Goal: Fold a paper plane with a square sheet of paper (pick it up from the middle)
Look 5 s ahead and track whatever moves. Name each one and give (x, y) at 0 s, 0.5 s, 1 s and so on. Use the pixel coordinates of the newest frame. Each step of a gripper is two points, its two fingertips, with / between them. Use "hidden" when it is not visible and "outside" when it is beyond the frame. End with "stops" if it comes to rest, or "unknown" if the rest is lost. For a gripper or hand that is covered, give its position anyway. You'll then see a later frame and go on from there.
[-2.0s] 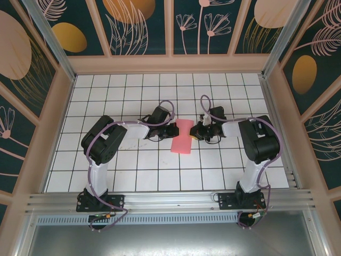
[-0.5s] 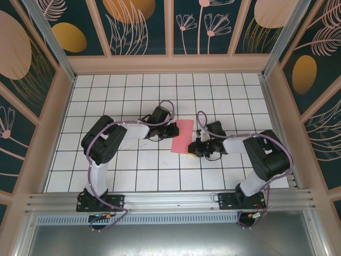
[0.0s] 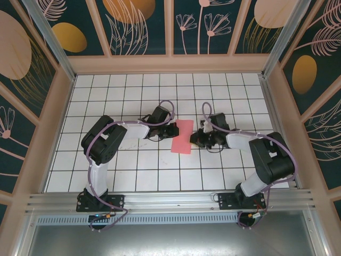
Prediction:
robot's left gripper: (178, 134)/(178, 134) (178, 134)/(178, 134) (178, 134)/(178, 134) (178, 134)/(178, 134) (178, 134)/(178, 134) (178, 134)/(178, 134) (166, 129)/(172, 127) (165, 133)/(172, 130) (167, 134)/(173, 130) (167, 134)/(174, 130) (172, 134)/(178, 131)
robot's right gripper: (189, 141)/(190, 142) (189, 122)/(190, 122) (190, 124)/(191, 125) (188, 129)/(189, 130) (190, 116)/(191, 117) (190, 121)/(191, 122) (193, 116)/(198, 119) (187, 133)/(191, 136) (187, 134)/(191, 137) (187, 137)/(191, 140) (187, 137)/(191, 140)

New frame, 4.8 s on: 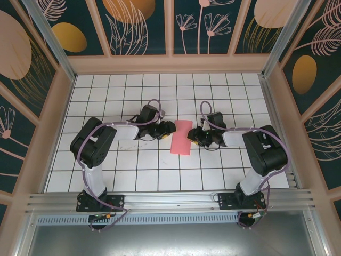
pink folded paper sheet: (182, 138) (182, 138) (182, 137) (182, 136) (181, 136) (176, 133) (171, 139) (168, 142) stops
robot's left gripper: (170, 134)/(176, 130) (172, 135)/(178, 131) (173, 135)/(180, 132) (177, 134)/(179, 133) (178, 134)/(178, 134) (172, 125)/(172, 124) (172, 130)/(172, 130) (166, 139)/(166, 139) (166, 139)/(166, 139) (166, 139)/(166, 139) (163, 139)/(166, 138)
robot's right gripper: (187, 137)/(191, 140) (187, 137)/(191, 140) (187, 137)/(191, 140) (187, 137)/(191, 140) (190, 134)/(196, 137) (194, 130)/(205, 136) (200, 126)/(210, 135) (173, 147)/(184, 146) (156, 157)/(168, 151) (161, 156)/(166, 153) (164, 154)/(164, 154)

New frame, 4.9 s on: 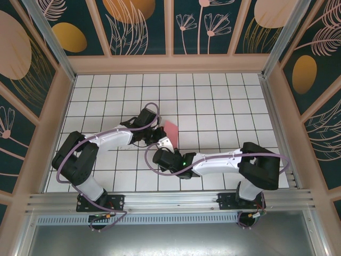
robot's left gripper: (165, 139)/(166, 139) (149, 139)/(157, 136) (156, 153)/(158, 152) (161, 155)/(162, 155) (159, 158)/(160, 158) stops
robot's right gripper: (164, 154)/(165, 154) (167, 152)/(167, 152) (169, 150)/(169, 150) (170, 151)/(170, 151) (172, 152)/(173, 152) (173, 150)/(173, 150) (172, 147)/(173, 146) stops

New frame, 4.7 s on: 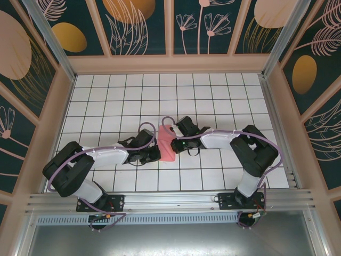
robot's left gripper: (158, 156)/(159, 156) (158, 156)/(159, 156) (158, 156)/(159, 156) (158, 156)/(159, 156) (158, 156)/(159, 156) (158, 156)/(160, 156) (156, 138)/(157, 138) (164, 139)/(165, 138) (167, 139)/(168, 138) (167, 140)/(169, 139) (167, 142)/(169, 141)

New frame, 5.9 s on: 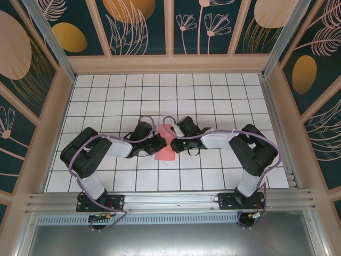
robot's right gripper: (173, 147)/(174, 146) (170, 140)/(177, 138) (169, 147)/(170, 147) (167, 150)/(168, 151) (167, 151)/(168, 151) (168, 152)/(168, 153) (169, 154)/(170, 154) (170, 155)/(171, 156) (167, 155)/(168, 155) (170, 156)/(171, 157) (171, 158)/(172, 158)

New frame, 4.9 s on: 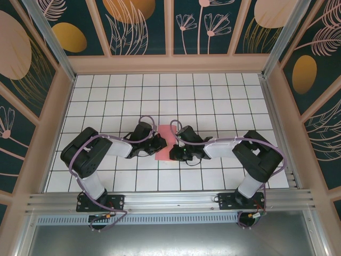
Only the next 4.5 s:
robot's left gripper: (167, 145)/(167, 145) (167, 145)/(167, 145) (167, 145)/(167, 145) (167, 145)/(167, 145) (168, 140)/(170, 139) (169, 146)/(170, 145) (166, 144)/(167, 143) (160, 141)/(162, 140) (151, 133)/(153, 132) (167, 141)/(168, 141)

